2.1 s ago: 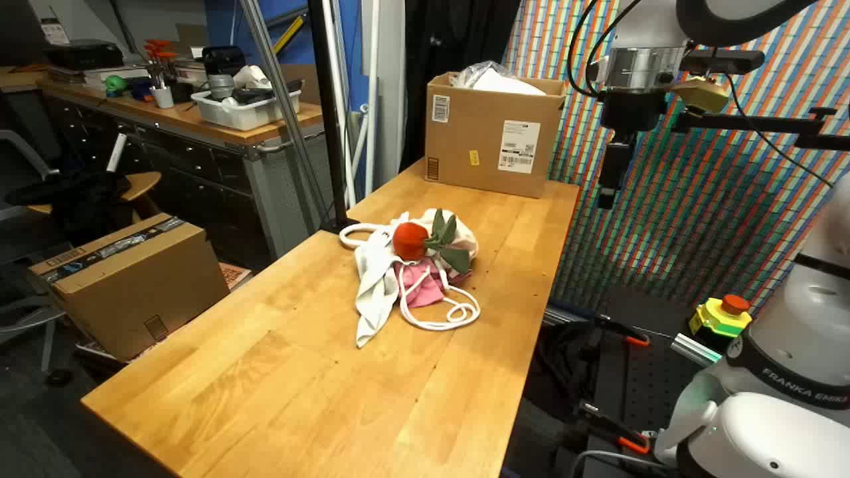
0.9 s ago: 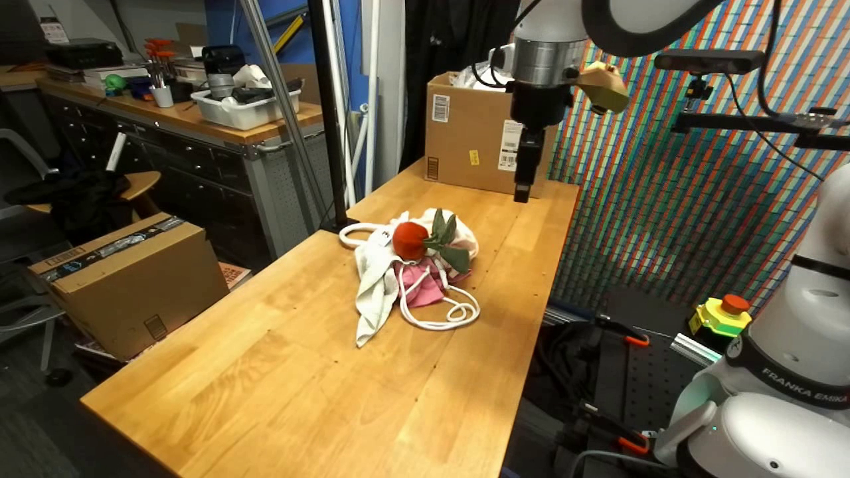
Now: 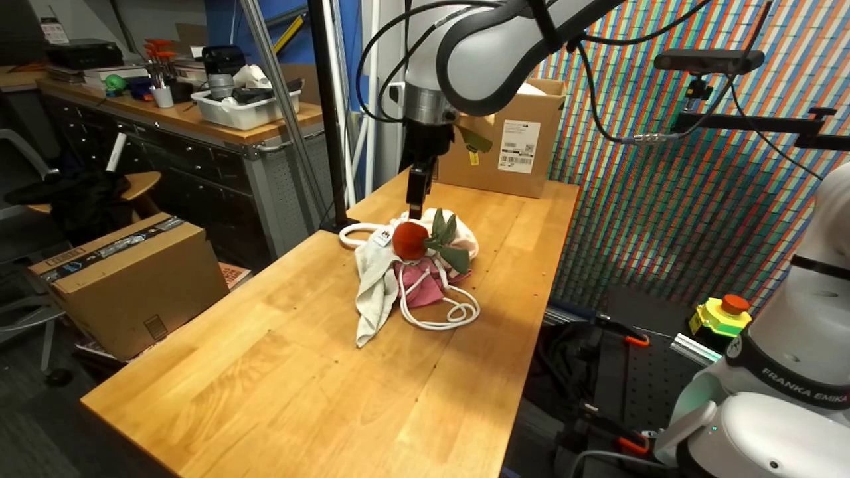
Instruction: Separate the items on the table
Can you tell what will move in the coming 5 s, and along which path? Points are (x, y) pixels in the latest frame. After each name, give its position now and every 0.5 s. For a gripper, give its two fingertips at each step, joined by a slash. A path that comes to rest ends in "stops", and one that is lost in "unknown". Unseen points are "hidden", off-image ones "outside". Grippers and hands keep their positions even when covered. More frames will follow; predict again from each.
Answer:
red plush radish with green leaves: (429, 242) (429, 242) (430, 242) (430, 243) (430, 242) (429, 229) (440, 198) (470, 178) (504, 181) (516, 186) (528, 192)
gripper: (424, 192)/(416, 217) (415, 223)/(406, 247) (411, 229)/(403, 254) (415, 232)/(409, 256) (413, 238)/(411, 248) (412, 224)/(410, 229) (423, 177)/(420, 182) (457, 158)/(453, 162) (497, 161)/(493, 164) (517, 166)/(512, 169) (528, 170)/(517, 176)

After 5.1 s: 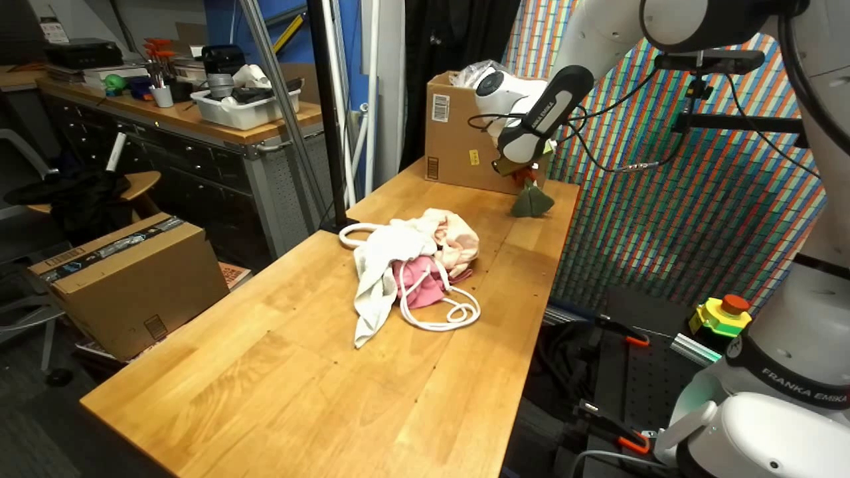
peach cloth: (446, 239) (446, 239) (446, 239) (446, 239) (446, 239) (448, 240) (449, 242) (445, 229) (441, 214) (434, 189) (432, 163)
gripper: (529, 170)/(516, 176) (531, 161)/(504, 174) (505, 159)/(477, 173) (475, 184)/(448, 200) (457, 213)/(434, 228) (463, 227)/(444, 240) (465, 238)/(450, 248) (456, 237)/(453, 240) (448, 209)/(446, 209) (441, 163)/(440, 164) (445, 131)/(443, 131)

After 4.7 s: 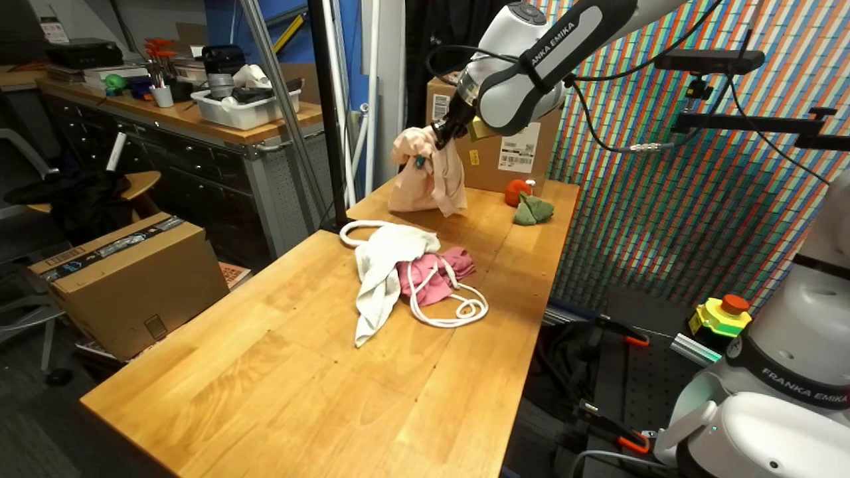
peach cloth: (429, 173) (435, 154) (437, 191) stops
gripper: (441, 147)/(439, 147) (445, 123)/(443, 123) (449, 136)/(438, 140) (465, 144)/(438, 156) (448, 162)/(423, 183) (428, 177)/(410, 203) (413, 205)/(402, 233) (409, 227)/(401, 256) (402, 233)/(394, 262) (400, 240)/(392, 267) (398, 249)/(394, 263)

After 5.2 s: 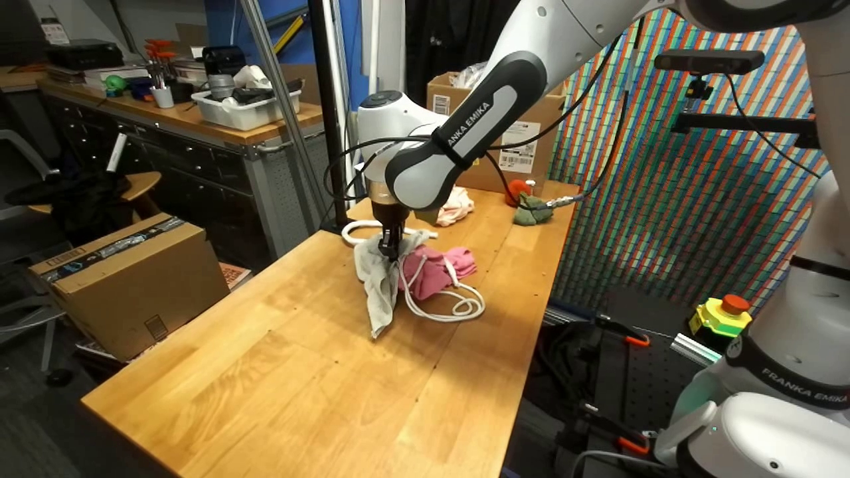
white towel: (381, 272) (377, 271) (352, 260) (320, 263) (295, 291) (280, 319) (265, 333) (227, 357) (233, 382) stops
pink cloth: (430, 271) (429, 268) (414, 261) (389, 271) (368, 292) (358, 310) (348, 321) (323, 344) (322, 355) stops
thin looped white cord: (442, 293) (441, 292) (427, 291) (399, 305) (385, 331) (377, 349) (368, 362) (342, 387) (339, 394) stops
thick white rope: (388, 242) (388, 242) (389, 242) (387, 250) (378, 260) (370, 266) (368, 269) stops
gripper: (397, 252)/(395, 259) (390, 248)/(389, 251) (367, 229)/(365, 233) (336, 232)/(334, 236) (312, 265)/(309, 270) (302, 289)/(299, 294) (282, 300)/(280, 307) (249, 296)/(240, 308) (286, 257)/(261, 293) (348, 236)/(326, 274) (388, 228)/(366, 258)

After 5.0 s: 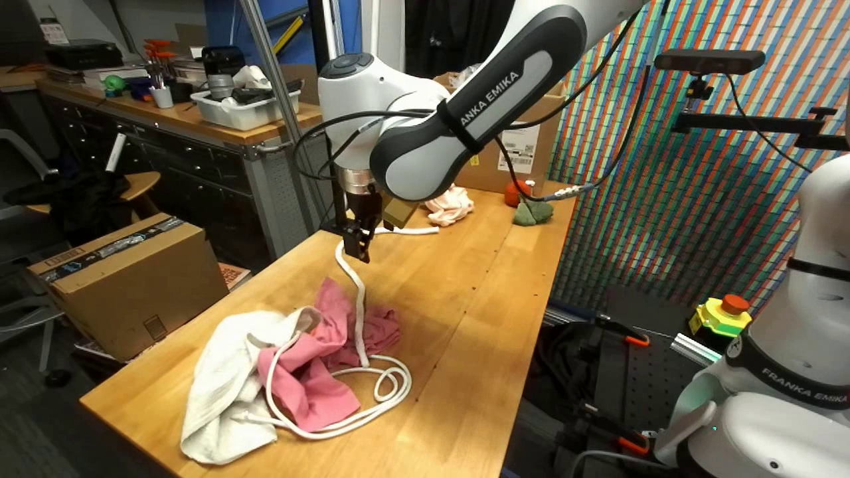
thick white rope: (365, 274) (365, 274) (365, 274) (365, 274) (365, 274) (366, 273) (373, 268) (384, 259) (389, 253) stops
gripper: (388, 228)/(366, 258) (392, 242)/(366, 265) (385, 259)/(358, 282) (376, 275)/(350, 299) (376, 278)/(351, 302) (368, 281)/(355, 293) (369, 279)/(366, 282) (392, 261)/(390, 264) (402, 247)/(400, 250) (377, 234)/(377, 238) (359, 230)/(359, 234)

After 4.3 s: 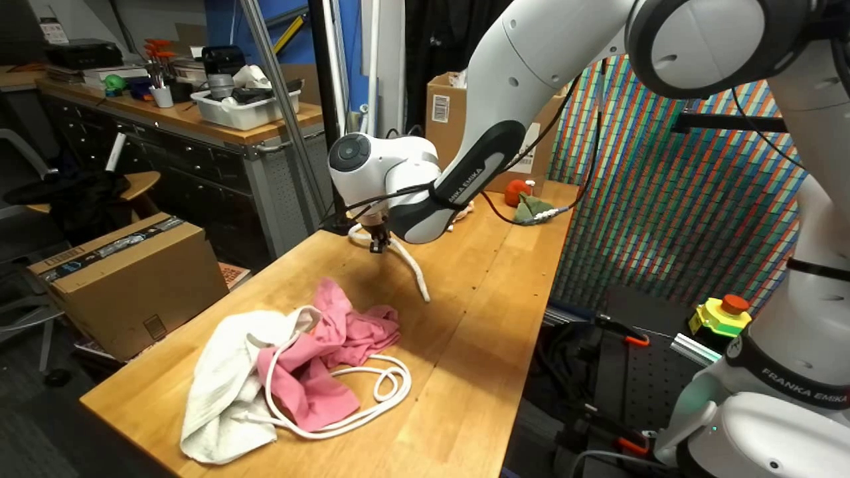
gripper: (386, 238)/(386, 242) (362, 230)/(361, 234) (354, 231)/(353, 235) (352, 232)/(350, 236) (359, 225)/(350, 248) (367, 223)/(352, 255) (388, 230)/(376, 263) (403, 248)/(399, 284) (380, 261)/(381, 302) (351, 284)/(352, 330) (332, 305)/(333, 354)

